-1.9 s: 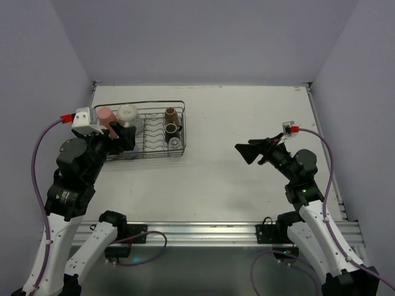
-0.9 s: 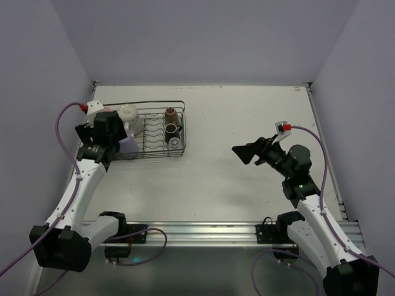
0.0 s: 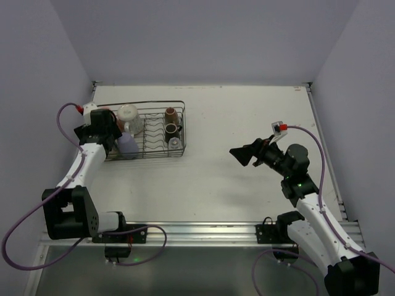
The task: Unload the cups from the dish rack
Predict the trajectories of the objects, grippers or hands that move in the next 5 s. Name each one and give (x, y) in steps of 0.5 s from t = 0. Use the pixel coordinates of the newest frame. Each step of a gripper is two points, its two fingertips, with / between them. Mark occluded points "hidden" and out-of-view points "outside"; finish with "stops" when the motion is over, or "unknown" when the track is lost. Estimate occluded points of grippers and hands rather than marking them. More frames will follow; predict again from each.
cream mug with blue picture: hidden (110, 147) (109, 145) (107, 139) (113, 130) (133, 124) (152, 121) (169, 125) (183, 129) (201, 129) (222, 124)
robot's left gripper: (91, 144)/(111, 133) (93, 141)/(110, 132) (91, 141)/(109, 131) (85, 137)/(104, 127) (83, 122)/(102, 111) (106, 114)/(122, 105) (133, 115)/(144, 109) (157, 122)/(164, 119) (166, 124)/(171, 120) (167, 128)/(175, 131) (141, 123)/(159, 125)
robot's right gripper: (231, 150)/(242, 147) (231, 150)/(243, 146) (230, 150)/(241, 147) (224, 150)/(234, 147) (217, 146)/(226, 144) (196, 138)/(203, 138) (175, 129)/(181, 131) (170, 128)/(173, 129) (178, 131)/(178, 131) (195, 131)/(195, 131) (216, 118)/(218, 119)

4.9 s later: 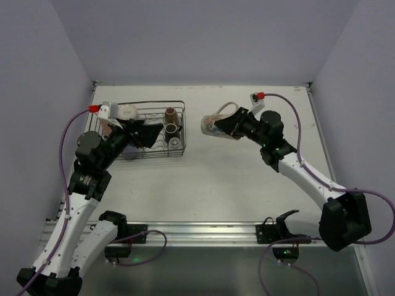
cream mug with blue picture: (221, 125) (227, 118) (225, 115) stops
lavender cup: (128, 146) (128, 146) (128, 146) (128, 146) (128, 146) (128, 146) (128, 142) (146, 132) (164, 130) (179, 134) (207, 123)
robot's left gripper: (145, 121)/(162, 124) (124, 130)/(147, 128) (119, 132)/(142, 129) (118, 137)/(141, 133) (110, 140)/(131, 133) (117, 143)/(134, 138) (118, 141)/(133, 137) (129, 122)/(141, 120) (155, 127)/(161, 129) (166, 134)/(170, 136) (147, 125)/(163, 131)
robot's right gripper: (215, 122)/(217, 123) (216, 105)/(219, 105) (217, 117)/(219, 116) (208, 116)/(224, 109) (210, 116)/(230, 110) (200, 135)/(217, 128) (192, 139)/(207, 131) (183, 142)/(191, 138) (179, 140)/(184, 137) (179, 138)/(179, 137) (202, 124)/(203, 124)

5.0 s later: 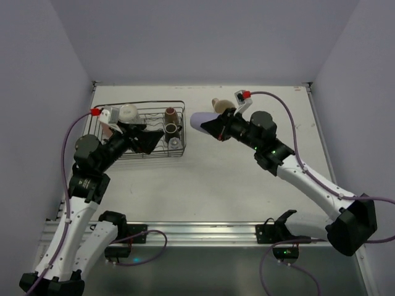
lavender cup: (207, 123) hidden (253, 117) stops
robot's left gripper: (147, 125)/(163, 131) (149, 143)/(167, 149) (149, 144)/(167, 150) (145, 144)/(164, 149) (137, 139)/(157, 140) (125, 119)/(147, 114) (118, 117)/(139, 112) stops
robot's right gripper: (203, 124)/(203, 124) (256, 99)/(257, 99) (247, 116)/(247, 116) (241, 117)/(247, 118) (241, 108)/(255, 108) (237, 124)/(256, 125) (231, 120)/(249, 120) (226, 124)/(243, 122) (219, 128)/(236, 125) stops

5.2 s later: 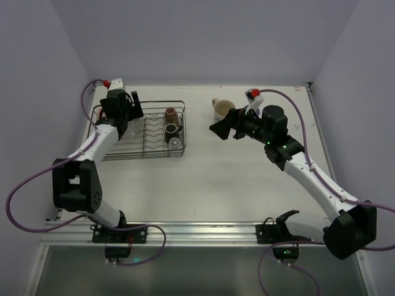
white patterned mug with orange inside: (130, 120) (143, 116) (159, 119) (170, 123) (179, 128) (191, 136) (224, 137) (267, 139) (277, 123) (277, 120) (276, 118)
robot's left gripper: (118, 113)/(138, 108) (121, 105)/(140, 99) (148, 117)/(160, 112) (163, 120)/(170, 118) (167, 121)/(172, 120) (157, 115)/(169, 120) (143, 118)/(161, 124) (139, 136)/(159, 142) (140, 138)/(160, 145) (134, 138)/(156, 142) (123, 136)/(146, 134)
robot's right gripper: (210, 127)/(225, 123) (195, 123)/(203, 123) (184, 126)/(189, 126) (174, 131)/(176, 130) (177, 129)/(176, 129) (186, 137)/(186, 136) (219, 131)/(221, 131) (263, 135)/(265, 135) (272, 115)/(274, 116) (267, 109)/(276, 112) (266, 102)/(279, 108)

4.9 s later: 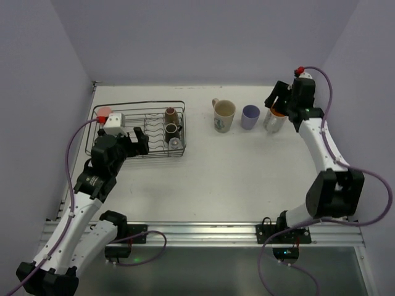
pink tumbler: (110, 122) (110, 122) (110, 122) (112, 122) (122, 117) (164, 129) (178, 135) (201, 130) (224, 130) (238, 137) (238, 137)
robot's left gripper: (125, 137)/(147, 136) (106, 114)/(127, 105) (95, 119)/(115, 110) (100, 114)/(113, 109) (106, 111)/(119, 105) (150, 121)/(157, 122) (164, 130)/(168, 131) (158, 125)/(170, 128) (143, 127)/(162, 132) (141, 131)/(160, 136) (144, 134)/(163, 136)
robot's right gripper: (266, 101)/(280, 107) (247, 121)/(261, 125) (245, 121)/(258, 123) (245, 121)/(258, 123) (235, 123)/(248, 124) (198, 135)/(204, 132) (187, 135)/(189, 134) (191, 134)/(191, 134) (221, 128)/(222, 128) (231, 138)/(231, 138) (224, 140)/(236, 136)

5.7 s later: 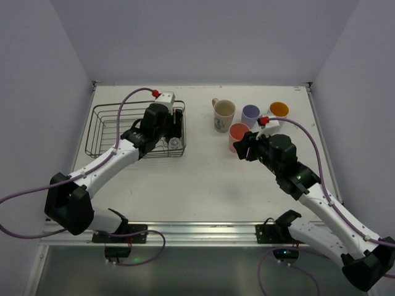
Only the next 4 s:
black mug: (172, 133) (172, 133) (172, 133) (172, 131) (170, 123) (173, 119) (182, 128) (190, 132) (196, 134)
robot's left gripper: (165, 124)/(181, 126) (164, 124)/(180, 127) (165, 124)/(180, 127) (168, 127)/(180, 130) (166, 121)/(179, 123) (159, 105)/(172, 105) (175, 120)/(184, 120) (184, 125)/(189, 126) (180, 122)/(189, 126)
robot's right gripper: (234, 143)/(244, 141) (233, 140)/(241, 138) (232, 141)/(241, 138) (231, 140)/(240, 138) (224, 141)/(236, 137) (205, 138)/(213, 135) (193, 140)/(198, 138) (189, 135)/(191, 132) (192, 138)/(192, 138)

